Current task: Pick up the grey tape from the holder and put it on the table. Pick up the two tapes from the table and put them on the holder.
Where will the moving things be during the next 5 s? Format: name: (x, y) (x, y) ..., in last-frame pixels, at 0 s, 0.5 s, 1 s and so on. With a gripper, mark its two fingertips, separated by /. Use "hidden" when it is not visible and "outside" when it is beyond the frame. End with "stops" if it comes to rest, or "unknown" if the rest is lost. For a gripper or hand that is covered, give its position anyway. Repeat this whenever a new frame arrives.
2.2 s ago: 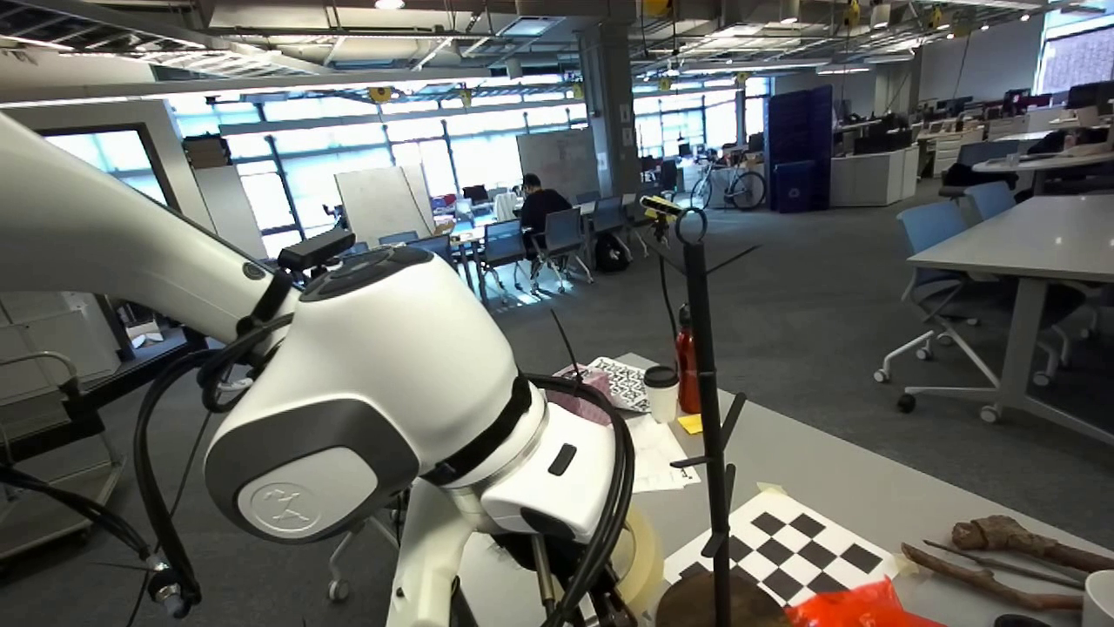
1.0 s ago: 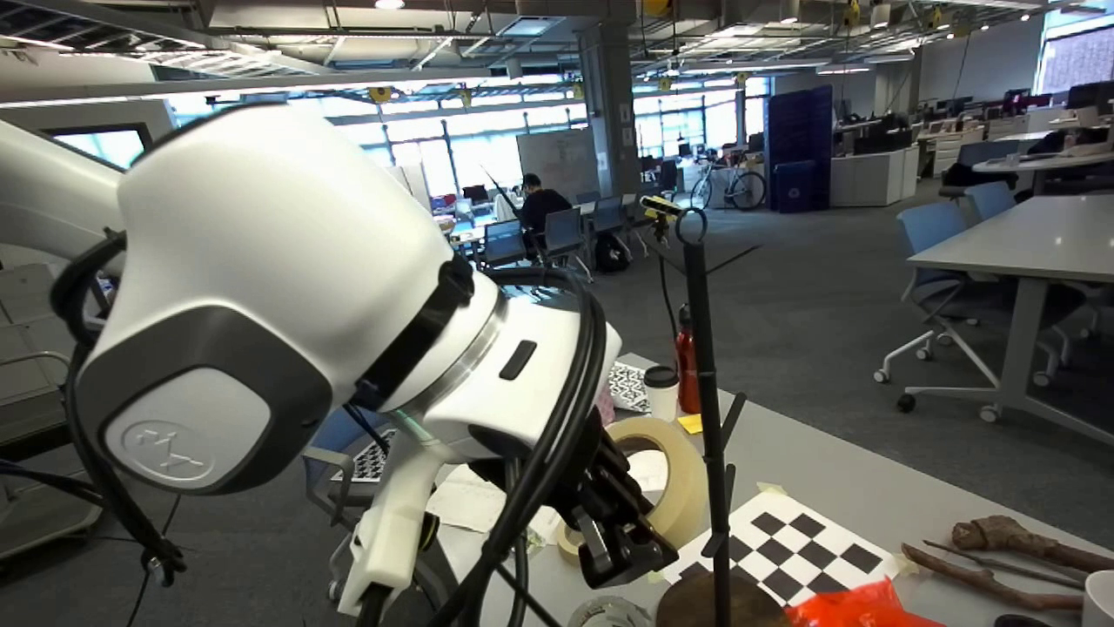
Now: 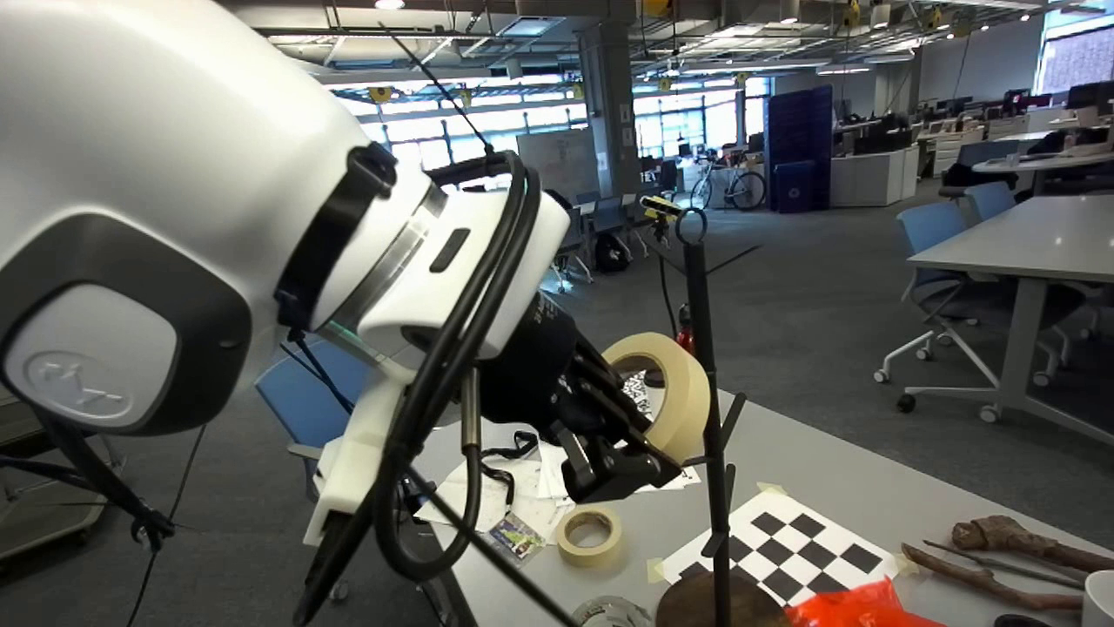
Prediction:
large beige masking tape roll: (649, 401) (646, 394) (649, 386) (656, 364) (672, 366) (689, 380) (696, 382) (707, 390) (714, 397) stops
gripper: (670, 477)/(659, 450) (666, 471)/(655, 445) (669, 460)/(658, 435) (676, 428)/(664, 404) (692, 431)/(680, 407) (715, 452)/(702, 428) (721, 446)/(709, 422) (729, 455)/(717, 432) (736, 461)/(723, 437) (748, 472)/(727, 433) (764, 487)/(716, 404)

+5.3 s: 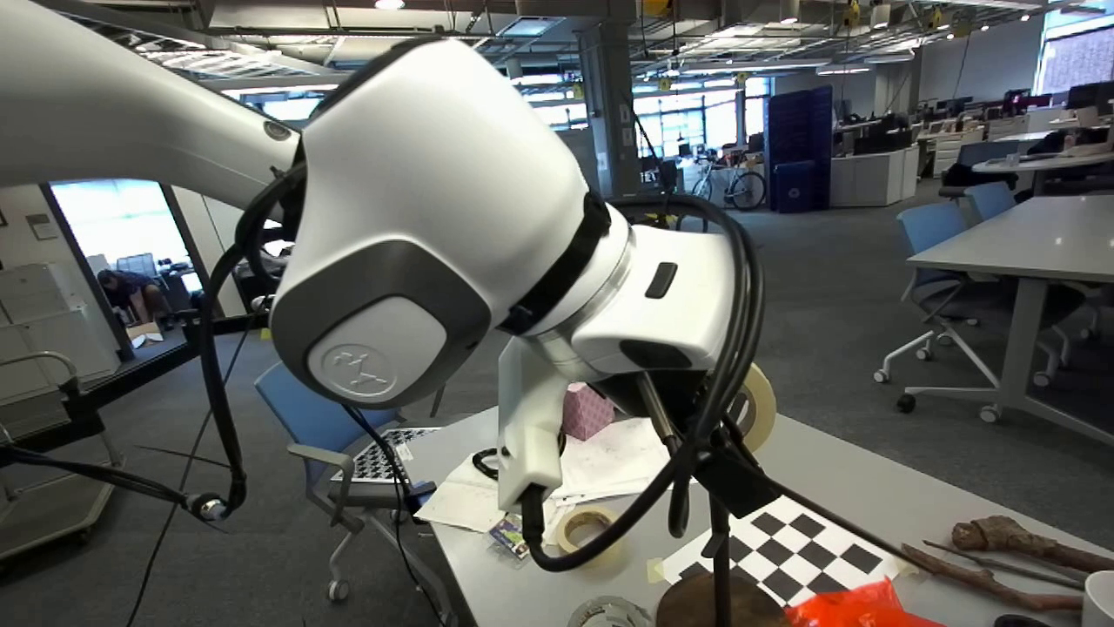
gripper: (766, 495)/(716, 411) (787, 553)/(728, 458) (740, 624)/(684, 523) (640, 609)/(598, 531) (594, 557)/(562, 499) (581, 533)/(557, 479) (582, 536)/(558, 482) (571, 535)/(548, 483) (539, 533)/(518, 486) (535, 510)/(510, 469) (552, 530)/(527, 487)

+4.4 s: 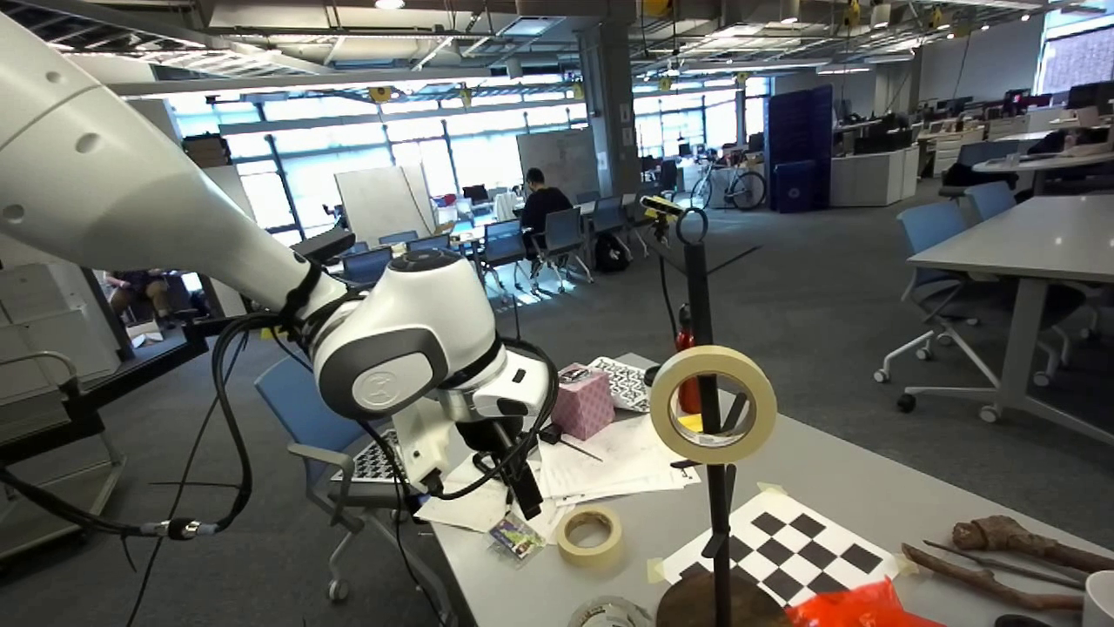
gripper: (532, 513)/(507, 471) (550, 524)/(525, 482) (562, 540)/(537, 497) (562, 542)/(539, 499) (563, 546)/(547, 503) (577, 553)/(562, 512) (585, 559)/(571, 519) (590, 570)/(577, 528) (601, 580)/(589, 537) (601, 585)/(592, 549) (600, 574)/(597, 564)

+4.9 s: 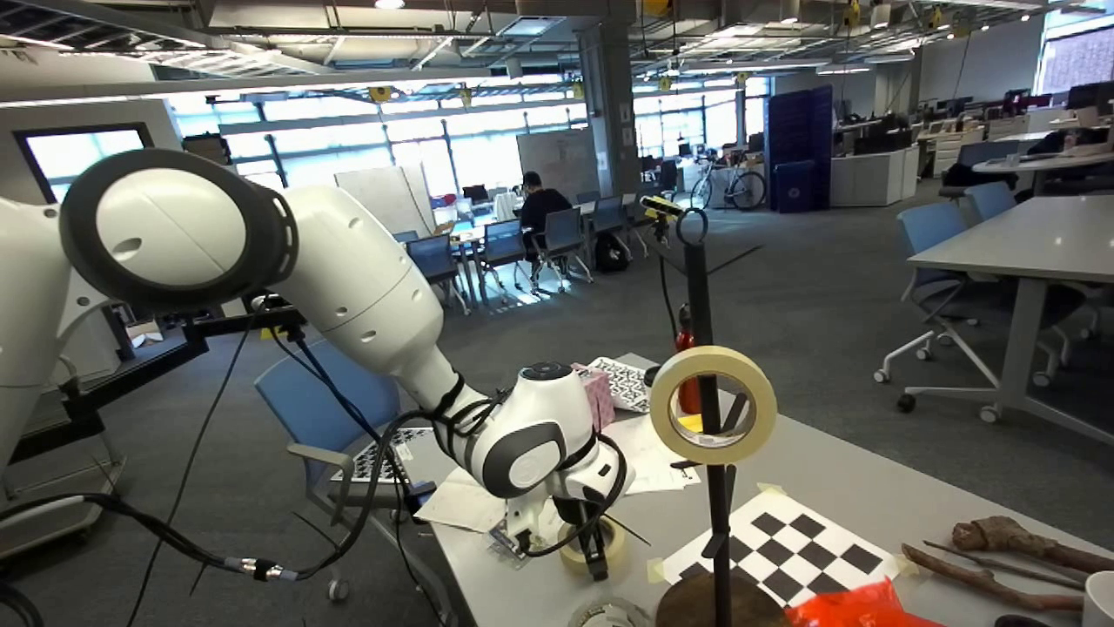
small beige masking tape roll: (595, 545) (599, 544) (593, 520) (578, 519) (579, 537) (588, 558) (600, 579) (618, 601) (636, 624) (679, 622) (694, 596)
gripper: (600, 578)/(596, 561) (605, 574)/(603, 564) (602, 547)/(599, 537) (583, 548)/(581, 537) (576, 577)/(575, 564) (595, 616)/(595, 600) (591, 618)/(592, 602) outside outside outside outside

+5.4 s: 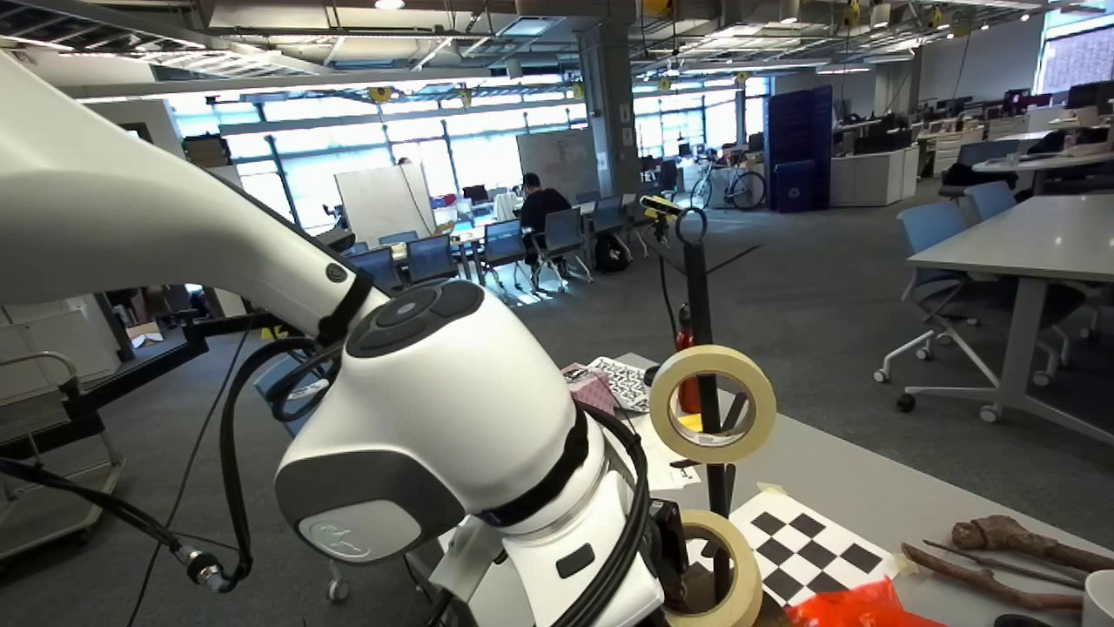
small beige masking tape roll: (705, 573) (689, 559) (684, 559) (691, 565) (696, 569) (701, 571) (705, 574) (711, 562) stops
gripper: outside/(684, 623) (664, 623)/(671, 600) (660, 624)/(667, 602) outside/(670, 615) (673, 625)/(680, 604) outside/(684, 607) outside/(689, 615) outside/(698, 600) outside/(703, 576) outside/(695, 613) outside/(666, 625)

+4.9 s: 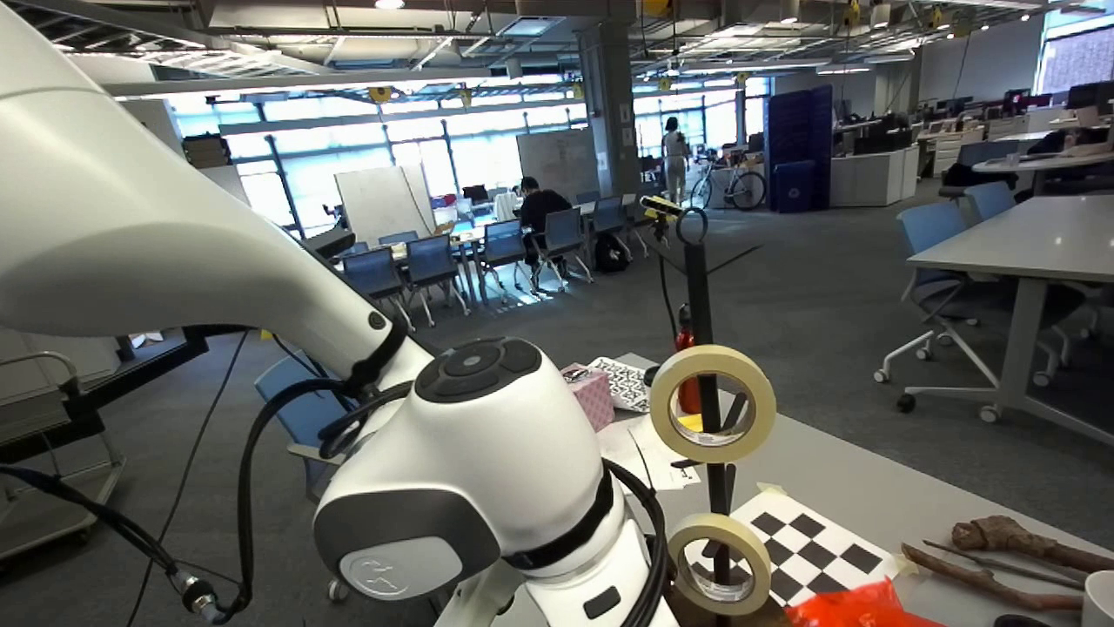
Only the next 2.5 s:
gripper: outside outside/(633, 539) (586, 508)/(590, 429) (575, 465)/(574, 394) stops

